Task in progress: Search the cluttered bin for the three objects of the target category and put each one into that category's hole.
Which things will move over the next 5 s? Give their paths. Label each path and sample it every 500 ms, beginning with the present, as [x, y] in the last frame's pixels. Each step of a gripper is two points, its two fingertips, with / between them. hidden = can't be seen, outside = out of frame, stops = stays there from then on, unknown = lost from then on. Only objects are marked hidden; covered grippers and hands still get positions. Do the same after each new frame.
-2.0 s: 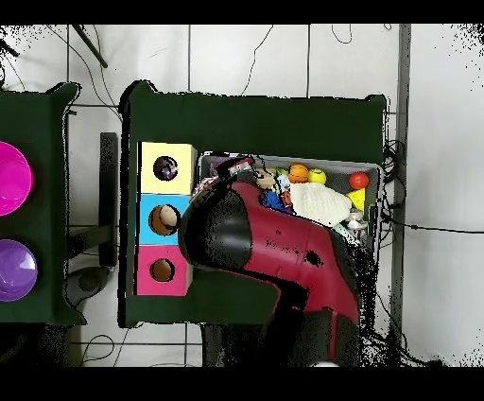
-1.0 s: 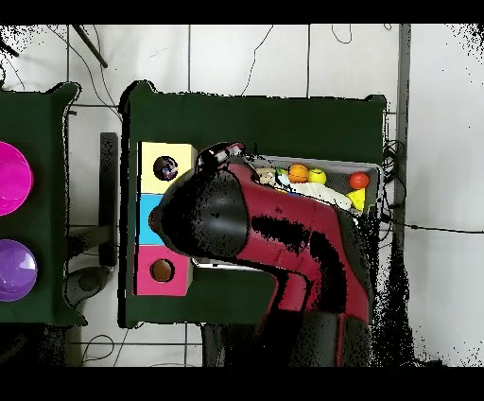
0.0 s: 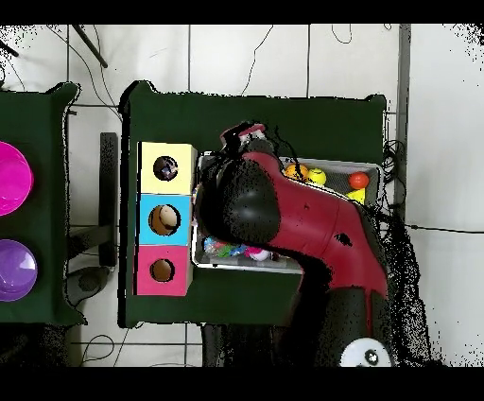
gripper: [259, 128]/[267, 147] [271, 131]/[278, 149] [258, 139]/[266, 155] [243, 137]/[253, 152] [223, 123]/[233, 137] [208, 125]/[219, 137] [208, 125]/[219, 137] [219, 123]/[230, 136] [230, 128]/[240, 142] [230, 142]/[240, 156] [239, 156]/[249, 170]

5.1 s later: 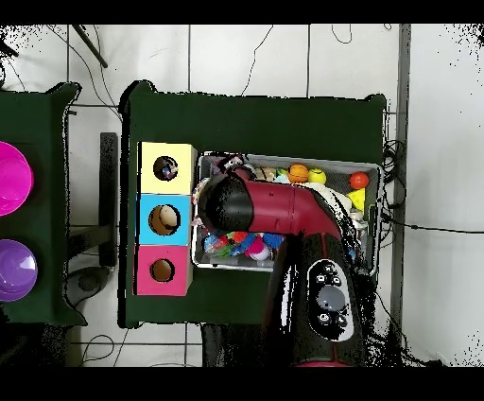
colorful polka-dot cloth: [212, 204] [212, 204] [212, 204] [212, 204] [212, 204] [211, 205] [211, 207] [211, 206] [213, 200] [218, 189] [221, 181]
gripper: [241, 160]/[251, 173] [246, 170]/[256, 183] [243, 179]/[253, 191] [226, 186]/[236, 198] [212, 194]/[223, 205] [212, 205]/[222, 215] [216, 206]/[226, 215] [222, 208]/[223, 209] [224, 202]/[224, 202] [233, 195]/[233, 195] [234, 187]/[234, 187]

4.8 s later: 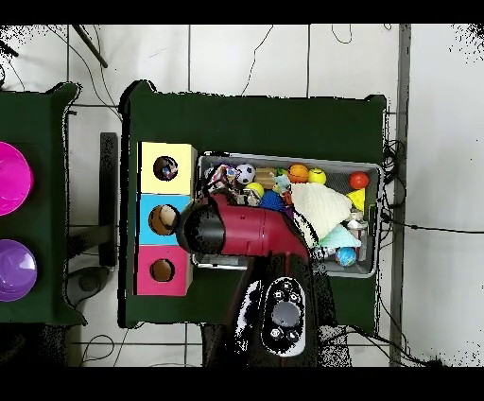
colorful polka-dot cloth: [221, 186] [220, 174] [191, 160] [161, 151] [153, 147] [154, 148] [158, 156] [160, 159] stops
gripper: [234, 191]/[234, 191] [233, 178]/[233, 178] [203, 165]/[203, 165] [175, 156]/[175, 156] [166, 151]/[166, 151] [167, 155]/[167, 155] [172, 160]/[172, 160] stops

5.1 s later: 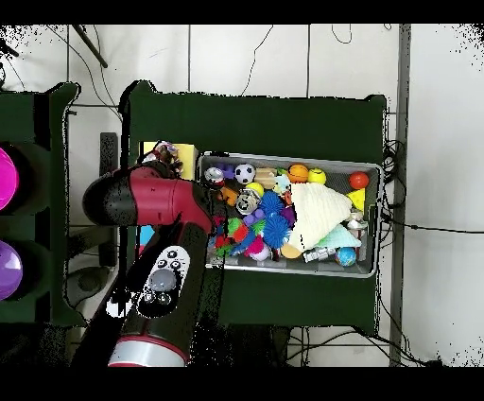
colorful polka-dot cloth: [165, 159] [165, 159] [165, 159] [165, 159] [163, 158] [156, 149] [156, 149] [157, 149] stops
gripper: [176, 161]/[176, 161] [177, 161]/[177, 161] [177, 162]/[177, 162] [177, 161]/[177, 161] [177, 161]/[177, 161] [169, 151]/[180, 163] [169, 151]/[180, 163] [169, 151]/[180, 163] [174, 157]/[174, 157] stops

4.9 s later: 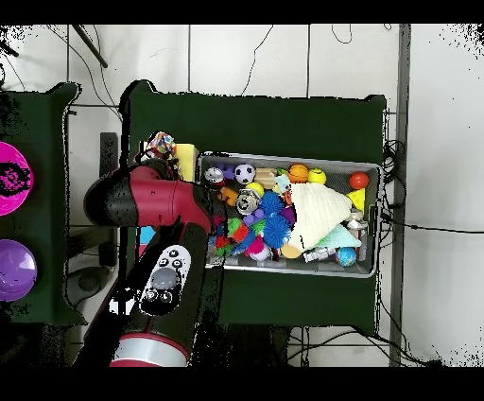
colorful polka-dot cloth: [160, 151] [160, 151] [160, 151] [160, 151] [160, 151] [160, 151] [160, 151] [161, 151] [168, 154] [179, 160] [183, 165]
gripper: [174, 157]/[174, 157] [175, 156]/[175, 156] [175, 156]/[175, 156] [175, 156]/[175, 156] [175, 156]/[175, 156] [175, 157]/[175, 157] [175, 157]/[175, 157] [176, 157]/[176, 157] [182, 163]/[182, 163] [196, 171]/[196, 171] [198, 176]/[198, 176]

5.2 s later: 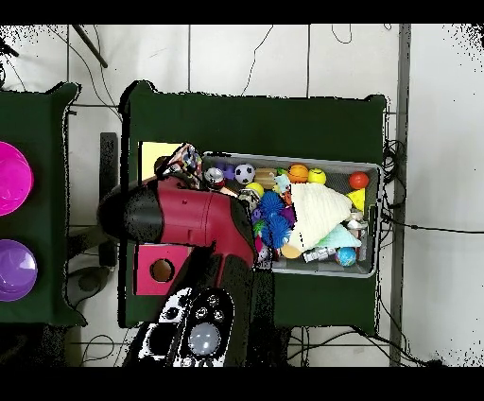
colorful polka-dot cloth: [183, 166] [180, 167] [176, 172] [169, 179] [165, 182] [162, 182] [160, 180] [159, 179] [147, 171] [140, 166] [135, 162]
gripper: [199, 176]/[199, 176] [194, 179]/[194, 179] [188, 185]/[188, 185] [181, 191]/[181, 191] [178, 194]/[178, 194] [174, 191]/[174, 191] [173, 190]/[173, 190] [172, 189]/[172, 189] [160, 178]/[160, 178] [154, 173]/[154, 173] [150, 170]/[150, 170]

